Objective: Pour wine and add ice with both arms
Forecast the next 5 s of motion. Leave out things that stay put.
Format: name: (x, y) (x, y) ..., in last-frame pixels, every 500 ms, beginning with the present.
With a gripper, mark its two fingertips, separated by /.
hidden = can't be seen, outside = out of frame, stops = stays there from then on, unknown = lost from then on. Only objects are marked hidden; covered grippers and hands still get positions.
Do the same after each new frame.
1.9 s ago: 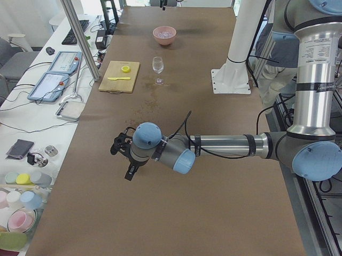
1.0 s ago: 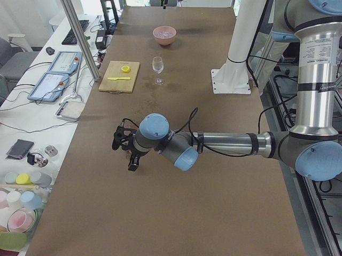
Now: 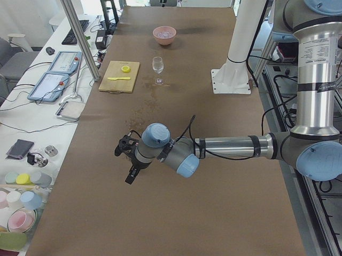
robot's left gripper: (129, 179)/(138, 163) (131, 173)/(138, 156) (125, 161)/(133, 145) (125, 158)/(135, 143) (127, 155)/(137, 141) (131, 155)/(140, 141) (131, 158)/(138, 145) (128, 155)/(134, 143) (127, 158)/(131, 146) (125, 158)/(129, 146) (122, 159)/(126, 147)
robot's right gripper: (162, 8)/(160, 4) (163, 7)/(161, 3) (164, 7)/(162, 3) (164, 8)/(163, 4) (164, 9)/(162, 5) (165, 9)/(162, 6) (166, 11)/(164, 8) stops

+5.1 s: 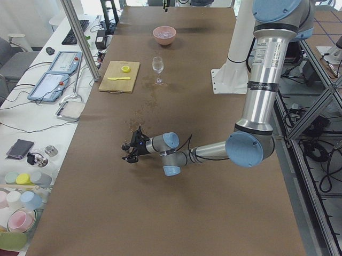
steel jigger: (127, 151) (124, 144) (122, 134) (132, 106) (143, 78) (150, 64) (156, 61) (155, 60) stops
robot's left gripper: (121, 159)/(125, 147) (120, 155)/(122, 151) (118, 139)/(119, 135) (118, 104)/(120, 101) (133, 74)/(135, 71) (147, 65)/(149, 64) (150, 62)/(152, 63) (150, 61)/(152, 62) (150, 60)/(152, 61) stops

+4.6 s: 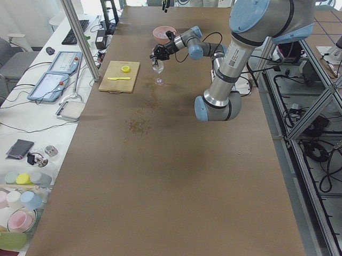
steel jigger: (156, 59) (156, 58) (155, 58) (146, 70) (136, 83) (128, 102) (120, 122) (114, 141) (118, 144) (122, 148) (123, 149)
robot's left gripper: (150, 58)/(152, 61) (150, 57)/(152, 60) (150, 57)/(153, 60) (148, 57)/(150, 60) (131, 77)/(134, 77) (118, 126)/(120, 123) (108, 139)/(109, 135) (111, 147)/(112, 142) (114, 152)/(116, 148) (116, 153)/(120, 140) (116, 156)/(121, 141)

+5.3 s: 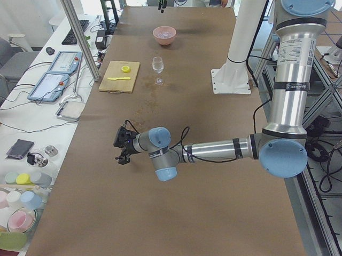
robot's left gripper: (117, 158)/(122, 142) (123, 166)/(129, 148) (133, 182)/(139, 164) (137, 185)/(142, 166) stops
robot's right gripper: (161, 13)/(159, 11) (159, 15)/(157, 12) (162, 25)/(162, 22) (168, 34)/(167, 31) (170, 36)/(167, 33) (168, 35)/(166, 32) (167, 35)/(165, 32) (167, 35)/(165, 32) (166, 36)/(165, 34) (163, 34)/(163, 33) (160, 34)/(159, 33)

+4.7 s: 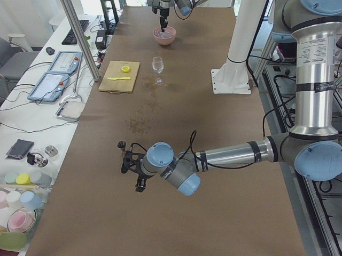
clear ice cube: (162, 33) (162, 38) (162, 44) (161, 49) (161, 51) (160, 54) (158, 59) (158, 67) stops
robot's left gripper: (137, 186)/(142, 167) (138, 187)/(143, 169) (139, 189)/(143, 170) (139, 189)/(143, 170) (139, 189)/(143, 170) (139, 189)/(143, 170) (138, 189)/(142, 170) (135, 186)/(140, 168) (132, 174)/(136, 156) (134, 174)/(140, 157) (133, 186)/(140, 167)
robot's right gripper: (161, 31)/(160, 30) (161, 39)/(160, 38) (162, 44)/(162, 43) (161, 51)/(161, 50) (161, 52)/(161, 51) (158, 56)/(158, 55) (158, 57)/(158, 54) (158, 50)/(158, 45) (160, 33)/(159, 29) (163, 14)/(160, 9) (166, 5)/(163, 1)

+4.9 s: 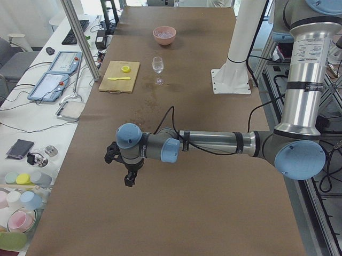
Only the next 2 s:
robot's left gripper: (133, 183)/(140, 165) (137, 195)/(142, 176) (142, 199)/(145, 179) (142, 187)/(145, 168) (144, 179)/(147, 160)

